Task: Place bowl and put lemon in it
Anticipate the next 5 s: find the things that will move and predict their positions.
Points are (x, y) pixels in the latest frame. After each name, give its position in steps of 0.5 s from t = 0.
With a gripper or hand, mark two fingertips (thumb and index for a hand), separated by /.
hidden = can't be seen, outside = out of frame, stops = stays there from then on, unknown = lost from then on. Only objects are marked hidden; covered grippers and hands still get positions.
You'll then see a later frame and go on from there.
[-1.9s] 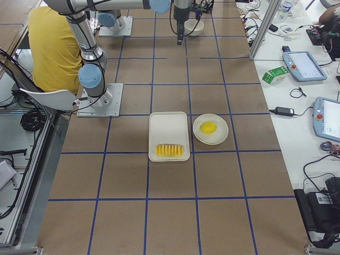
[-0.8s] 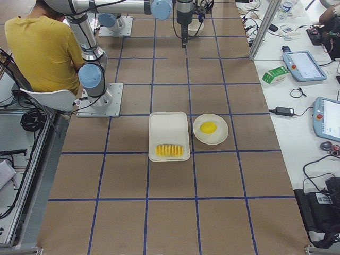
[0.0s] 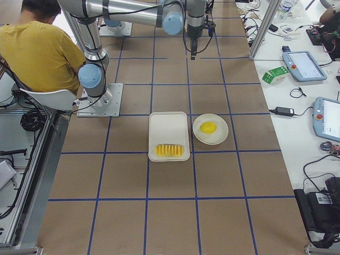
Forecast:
yellow lemon: (208, 127) (208, 127) (208, 127) (208, 127) (208, 127) (208, 127) (207, 124) (205, 119) (203, 98) (200, 77) (198, 62)
robot's left gripper: outside/(195, 5) (195, 11)/(196, 17) (192, 17)/(193, 23) (193, 19)/(194, 25) (193, 22)/(194, 25) (193, 24)/(193, 24) (194, 23)/(194, 23) (193, 23)/(193, 23) (189, 36)/(189, 36) (189, 44)/(189, 44) (187, 45)/(188, 46)
robot's right gripper: (192, 49)/(192, 59) (208, 76)/(206, 87) (212, 106)/(214, 119) (213, 117)/(216, 129) (211, 119)/(215, 131) (210, 119)/(214, 132) (210, 121)/(213, 131) (209, 115)/(212, 124) (208, 94)/(209, 102) (205, 71)/(206, 79) (202, 57)/(202, 64)

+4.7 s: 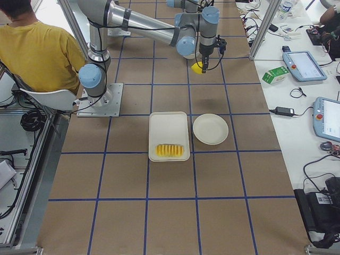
yellow lemon: (199, 67) (197, 57) (195, 50) (194, 49) (192, 47) (191, 49) stops
human hand on the left: outside outside outside outside (7, 26)/(3, 19) (9, 28)/(5, 21) (11, 30)/(7, 23) (13, 32)/(9, 25) stops
robot's left gripper: (188, 45)/(188, 45) (189, 41)/(190, 43) (192, 20)/(194, 25) (191, 7)/(191, 13) (190, 3)/(190, 10) (189, 3)/(189, 10) (188, 3)/(188, 9) outside/(183, 0) outside stops
robot's right gripper: (204, 64)/(204, 72) (201, 53)/(201, 60) (200, 46)/(200, 53) (198, 44)/(197, 51) (196, 45)/(194, 51) (193, 46)/(192, 53) (192, 46)/(191, 54) (194, 43)/(192, 53) (200, 45)/(197, 55) (185, 48)/(183, 58) (168, 39)/(166, 49)

